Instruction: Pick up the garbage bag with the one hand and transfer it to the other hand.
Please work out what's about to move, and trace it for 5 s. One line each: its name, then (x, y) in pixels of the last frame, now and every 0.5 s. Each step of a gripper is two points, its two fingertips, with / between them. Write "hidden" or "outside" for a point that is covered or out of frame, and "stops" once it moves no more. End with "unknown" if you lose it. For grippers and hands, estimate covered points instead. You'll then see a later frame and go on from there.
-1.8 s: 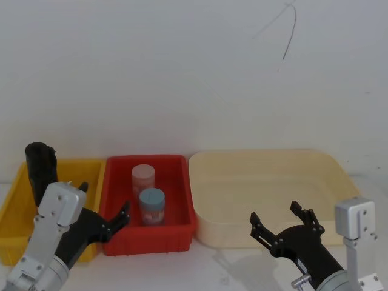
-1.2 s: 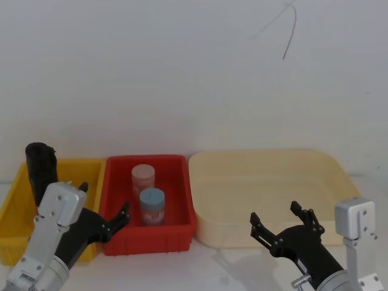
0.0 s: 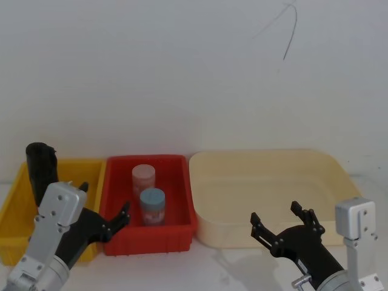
robot's left gripper: (93, 183)/(132, 203) (93, 183)/(132, 203) (94, 175)/(133, 196) (76, 155)/(117, 179) (27, 162)/(71, 185) outside/(27, 195) outside/(26, 190) (8, 175)/(44, 187) (29, 176)/(62, 186) (38, 177)/(70, 187) (42, 178)/(73, 188)
robot's right gripper: (255, 214)/(293, 202) (255, 214)/(293, 202) (253, 206)/(293, 194) (241, 180)/(284, 169) (207, 174)/(251, 162) (173, 180)/(217, 166) (149, 186)/(191, 168) (133, 185)/(174, 166) (131, 183)/(170, 164) (137, 184)/(175, 165) (137, 193)/(174, 175)

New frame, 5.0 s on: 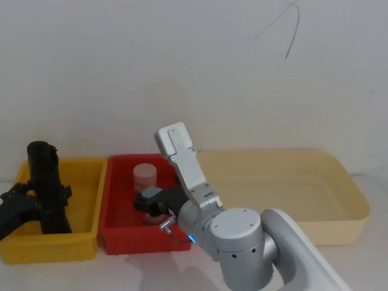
black garbage bag roll: (51, 199) (51, 199) (51, 199) (51, 199) (51, 199) (51, 199) (51, 199) (51, 199) (52, 199) (52, 199) (55, 160)
toothpick jar with blue lid: (153, 207) (153, 207) (153, 207) (153, 207) (153, 207) (153, 207) (155, 206) (157, 205) (158, 204) (158, 204) (159, 170)
robot's left gripper: (42, 178)/(73, 188) (43, 178)/(74, 188) (43, 178)/(74, 189) (43, 178)/(74, 188) (43, 178)/(74, 188) (43, 178)/(74, 188) (43, 178)/(74, 188) (49, 180)/(69, 186) (52, 181)/(66, 185) (52, 178)/(64, 182) (54, 135)/(66, 141)
robot's right gripper: (137, 193)/(174, 175) (130, 198)/(166, 180) (129, 200)/(163, 182) (132, 196)/(165, 178) (136, 199)/(168, 181) (138, 204)/(169, 186) (143, 202)/(165, 190) (144, 203)/(165, 191) (144, 203)/(165, 191) (143, 201)/(165, 189) (141, 166)/(164, 155)

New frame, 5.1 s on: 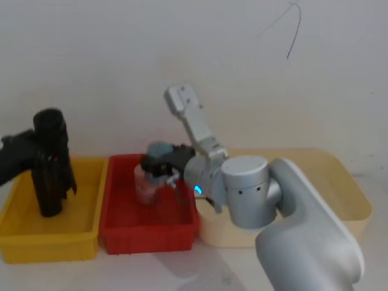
black garbage bag roll: (56, 151) (84, 113) (119, 105) (149, 99) (153, 99) stops
toothpick jar with blue lid: (159, 162) (187, 118) (236, 121) (275, 131) (276, 165) (276, 192) stops
robot's left gripper: (56, 125)/(69, 131) (88, 87)/(99, 95) (136, 77)/(144, 85) (157, 76)/(165, 85) (164, 76)/(171, 85) stops
robot's right gripper: (143, 155)/(167, 145) (173, 107)/(198, 100) (228, 97)/(255, 93) (266, 117)/(293, 114) (272, 133)/(299, 131) (267, 140)/(306, 136) (262, 139)/(300, 135) (241, 132)/(279, 127) (202, 128)/(238, 119) (167, 129)/(204, 116) (157, 129)/(194, 116)

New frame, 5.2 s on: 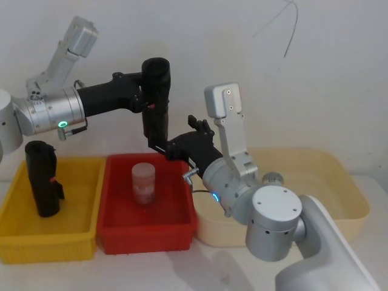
black garbage bag roll: (156, 99) (156, 99) (156, 99) (155, 99) (153, 99) (152, 100) (153, 100) (153, 99) (198, 94) (242, 88) (253, 97)
robot's left gripper: (166, 76)/(173, 85) (166, 77)/(173, 85) (166, 76)/(173, 85) (166, 77)/(173, 85) (166, 77)/(173, 85) (166, 77)/(173, 85) (166, 76)/(174, 86) (161, 71)/(179, 92) stops
robot's right gripper: (151, 129)/(189, 117) (142, 123)/(180, 112) (134, 118)/(172, 107) (129, 112)/(166, 102) (130, 107)/(160, 100) (133, 105)/(155, 100) (133, 105)/(154, 100) (133, 105)/(154, 100) (165, 91)/(186, 88) (223, 89)/(244, 88) (243, 100)/(264, 97)

